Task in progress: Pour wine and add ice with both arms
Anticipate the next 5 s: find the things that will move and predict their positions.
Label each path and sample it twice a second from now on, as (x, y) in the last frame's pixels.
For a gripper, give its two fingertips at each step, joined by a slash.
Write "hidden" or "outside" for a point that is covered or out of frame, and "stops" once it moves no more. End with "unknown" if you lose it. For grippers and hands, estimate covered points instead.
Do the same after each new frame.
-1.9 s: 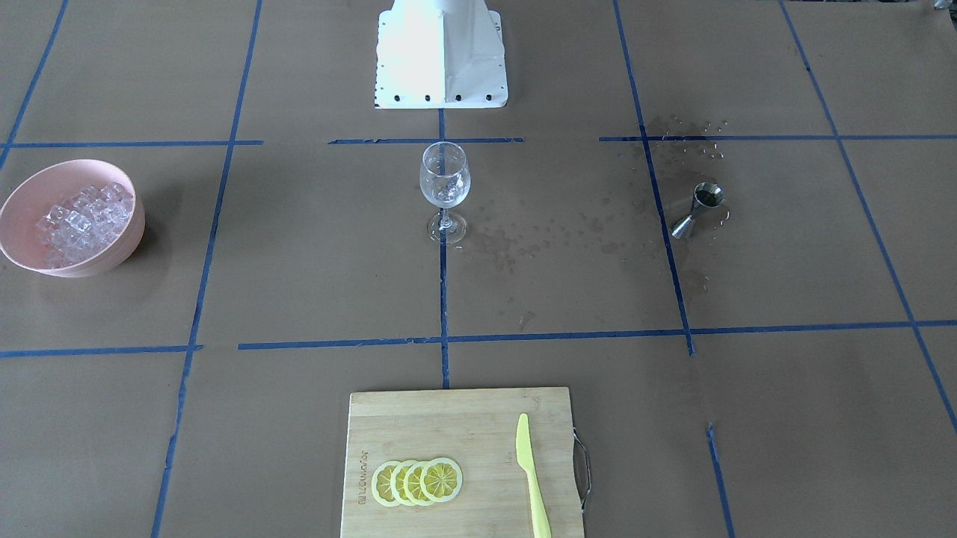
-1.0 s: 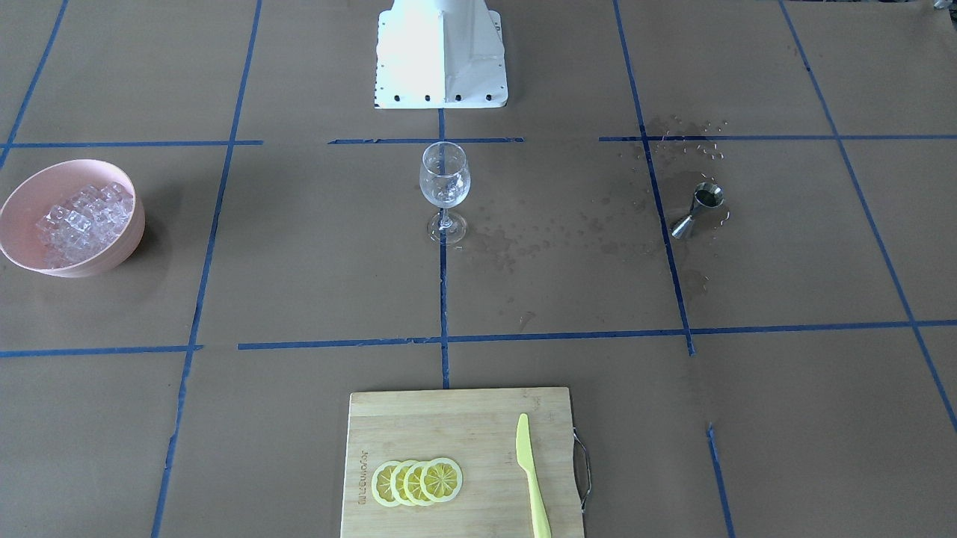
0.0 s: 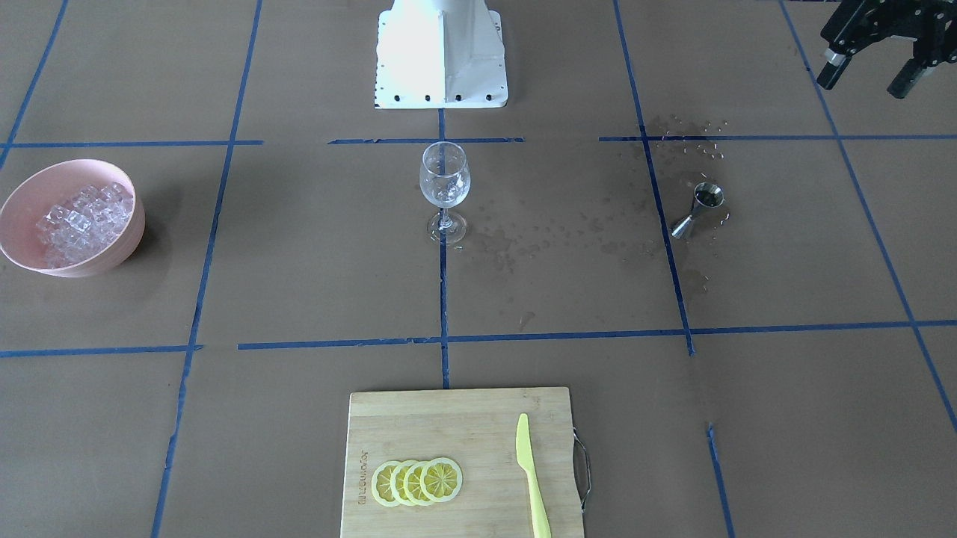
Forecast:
robot's left gripper: (894, 95)/(828, 87) (845, 102)/(790, 96) (823, 103)/(770, 99) (753, 115)/(706, 116) (727, 129)/(685, 133) (731, 152)/(689, 157) (716, 174)/(673, 177) (711, 187)/(665, 190) (715, 199)/(669, 204) (726, 209)/(681, 216) (718, 216)/(679, 222)

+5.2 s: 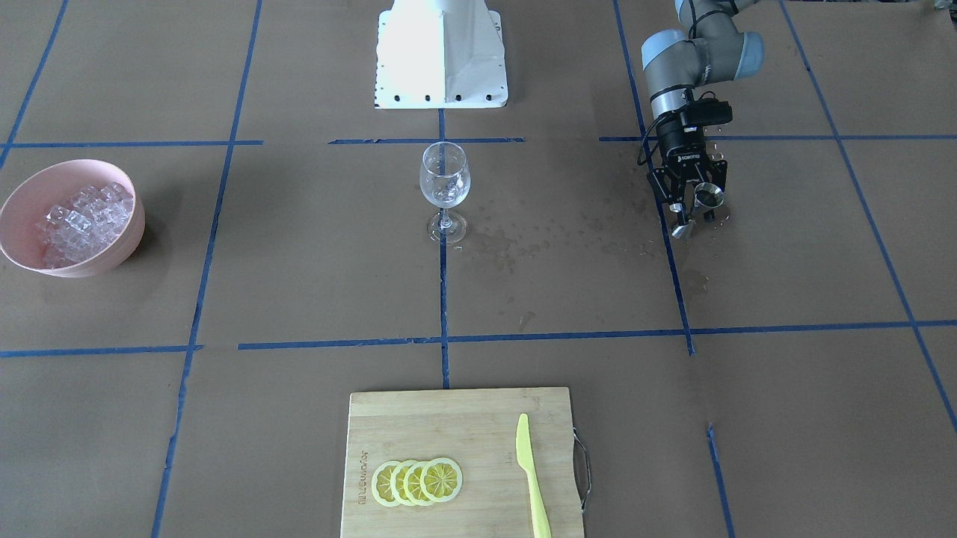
steel jigger: (698, 209) (701, 204) (703, 198) (708, 187) (681, 179) (652, 171) (612, 160) (562, 144) (529, 140) (500, 136) (495, 139)
robot's left gripper: (711, 220)/(685, 224) (703, 223)/(692, 225) (700, 216)/(689, 217) (711, 207)/(698, 208) (692, 203)/(678, 205) (660, 193)/(645, 194) (624, 183)/(609, 183) (569, 166)/(554, 165) (527, 161)/(514, 161) (508, 155)/(496, 155) (503, 157)/(491, 158)
robot's right gripper: outside outside outside (73, 241)/(17, 238) (84, 234)/(30, 230) (69, 222)/(18, 216) (68, 212)/(20, 201) (71, 207)/(24, 196) (76, 205)/(28, 194) stops

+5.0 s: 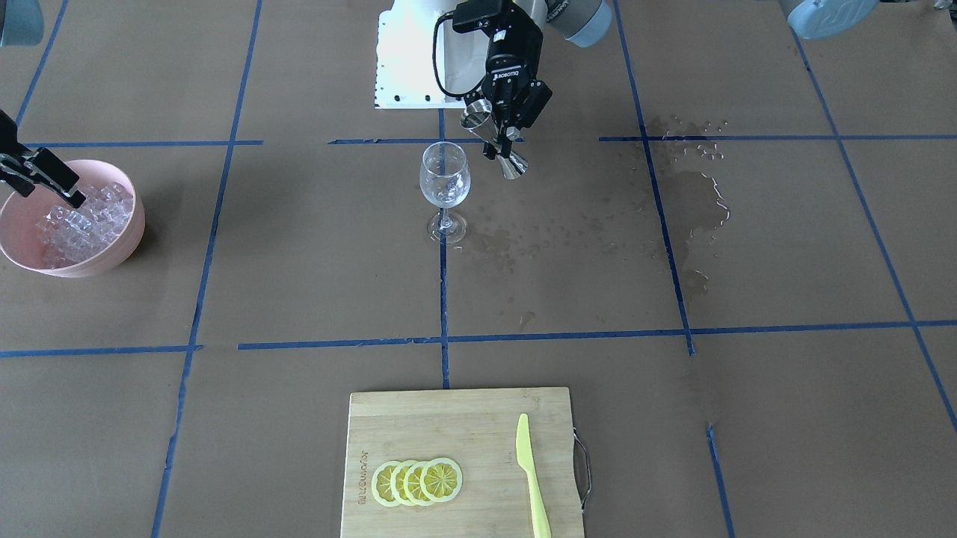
robot's left gripper: (503, 157)/(491, 158) (506, 157)/(496, 159) (509, 156)/(501, 160) (512, 154)/(506, 159) (519, 149)/(514, 156) (509, 152)/(505, 159) (502, 149)/(500, 156) (502, 147)/(501, 155) (504, 144)/(502, 152) (515, 139)/(508, 147) (508, 148)/(497, 153)

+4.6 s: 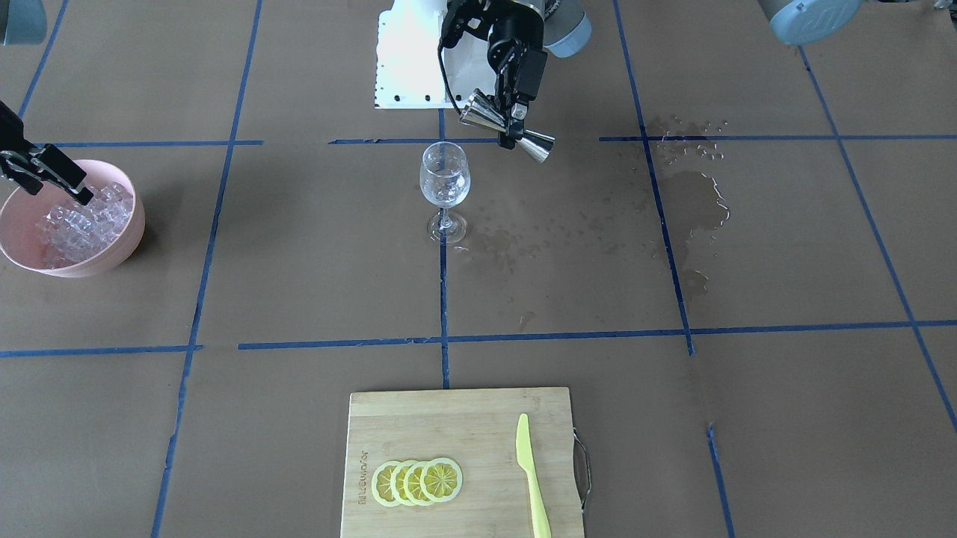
steel jigger: (505, 126) (504, 137) (503, 149) (537, 158) (568, 163) (594, 166) (620, 169) (630, 175) (639, 181) (648, 188) (673, 195)
robot's left gripper: (515, 139)/(508, 147) (507, 150)/(497, 154) (510, 168)/(496, 168) (542, 183)/(528, 181) (583, 189)/(569, 186) (610, 192)/(596, 189) (624, 192)/(610, 190) (638, 196)/(624, 193) (648, 200)/(635, 198) (650, 208)/(637, 206) (664, 213)/(651, 211)
robot's right gripper: (88, 200)/(40, 191) (88, 200)/(41, 191) (87, 202)/(39, 193) (89, 210)/(39, 200) (88, 215)/(38, 203) (94, 215)/(50, 205) (96, 220)/(60, 212) (93, 222)/(65, 215) (89, 218)/(76, 215) (83, 213)/(69, 210) (58, 200)/(45, 197)

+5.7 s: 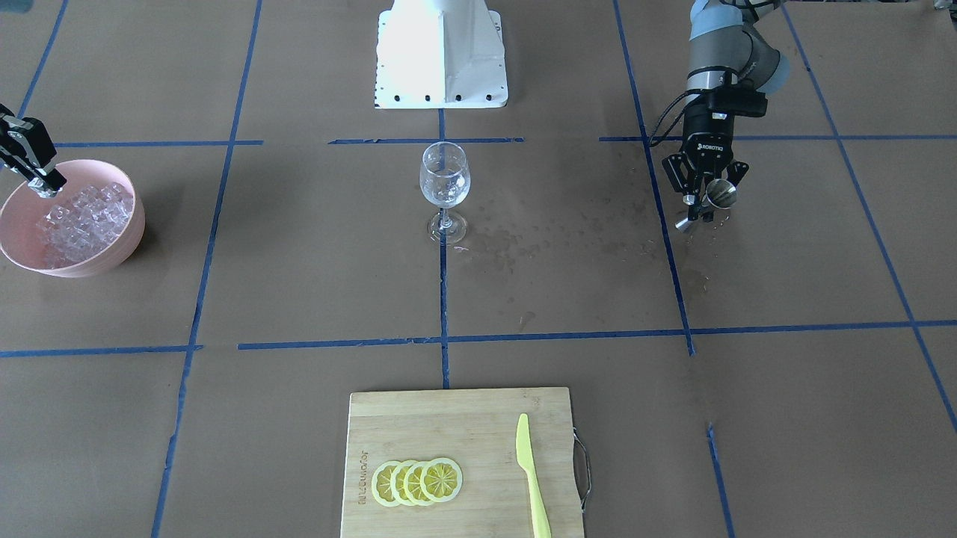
clear ice cube: (43, 187) (52, 181) (59, 177) (60, 176) (62, 175) (63, 174) (63, 172) (73, 165) (84, 158) (168, 154) (253, 150)
robot's left gripper: (707, 221)/(695, 220) (708, 222)/(696, 222) (706, 225)/(695, 224) (703, 226)/(692, 225) (700, 226)/(688, 225) (703, 226)/(685, 225) (712, 223)/(676, 220) (712, 219)/(664, 213) (716, 194)/(668, 185) (707, 164)/(661, 153) (692, 131)/(646, 120)
robot's right gripper: (61, 186)/(48, 185) (71, 178)/(58, 179) (77, 175)/(64, 177) (78, 175)/(65, 177) (78, 174)/(65, 177) (78, 174)/(65, 176) (79, 171)/(66, 174) (82, 167)/(69, 170) (102, 156)/(89, 160) (162, 145)/(150, 151) (258, 139)/(246, 147)

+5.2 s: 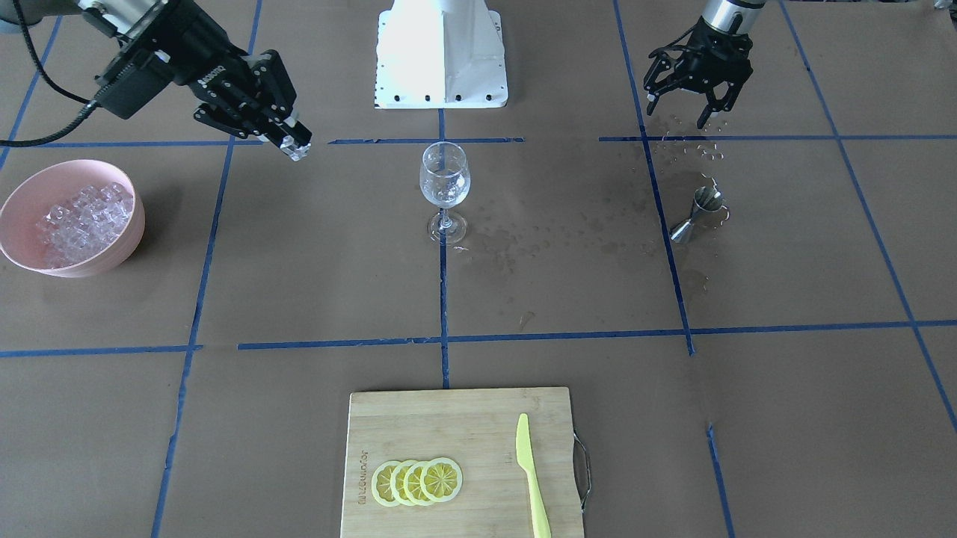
clear ice cube: (295, 148) (381, 147) (421, 147) (433, 147) (443, 153) (444, 188) stops
robot's left gripper: (697, 126)/(651, 114) (717, 128)/(670, 113) (726, 120)/(679, 101) (723, 112)/(675, 93) (730, 110)/(680, 90) (758, 129)/(699, 110) (818, 159)/(742, 143) (901, 209)/(819, 195) outside/(901, 224) outside outside
robot's right gripper: (309, 141)/(297, 148) (402, 138)/(387, 145) (441, 141)/(427, 147) (448, 139)/(434, 145) (453, 137)/(431, 146) (465, 120)/(413, 141) (442, 112)/(388, 130) (370, 159)/(308, 174) (246, 244)/(173, 254) (82, 270)/outside outside

